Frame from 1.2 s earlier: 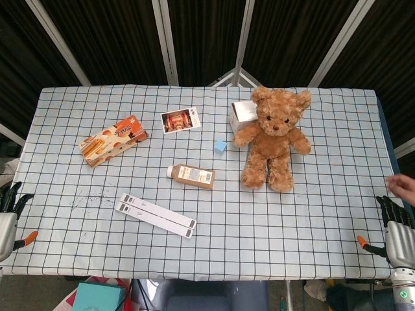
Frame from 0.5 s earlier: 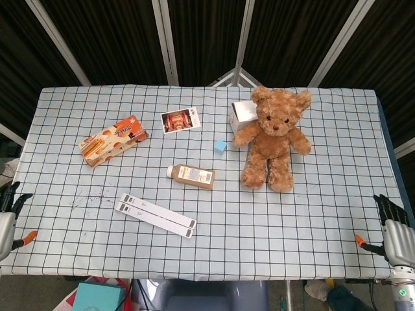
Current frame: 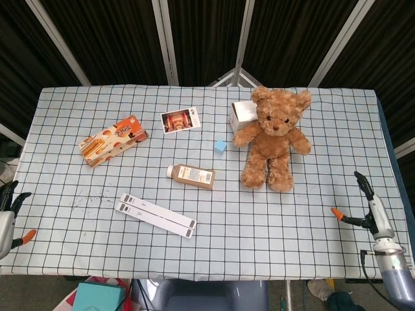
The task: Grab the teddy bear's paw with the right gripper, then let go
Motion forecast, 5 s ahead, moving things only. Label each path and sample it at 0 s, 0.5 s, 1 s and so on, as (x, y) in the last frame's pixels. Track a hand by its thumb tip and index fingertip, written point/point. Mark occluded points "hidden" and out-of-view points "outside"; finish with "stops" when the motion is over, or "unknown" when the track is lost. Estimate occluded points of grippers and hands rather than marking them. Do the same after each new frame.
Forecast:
right robot hand: (332, 209)/(355, 172) (309, 171)/(328, 142) (299, 157)/(312, 138) (294, 152)/(305, 137) (295, 149)/(304, 137) (296, 147)/(304, 137) stops

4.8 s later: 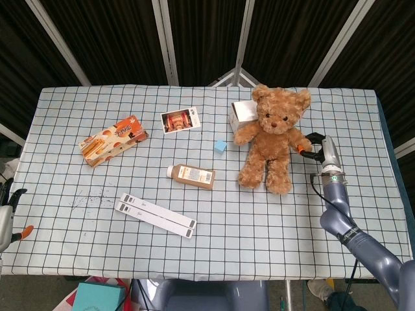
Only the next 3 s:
right robot hand: (299, 146)/(305, 137) (298, 144)/(305, 135) (299, 144)/(305, 135) (302, 146)/(309, 138) (300, 149)/(309, 137) (308, 158)/(322, 133) (336, 203)/(346, 168)

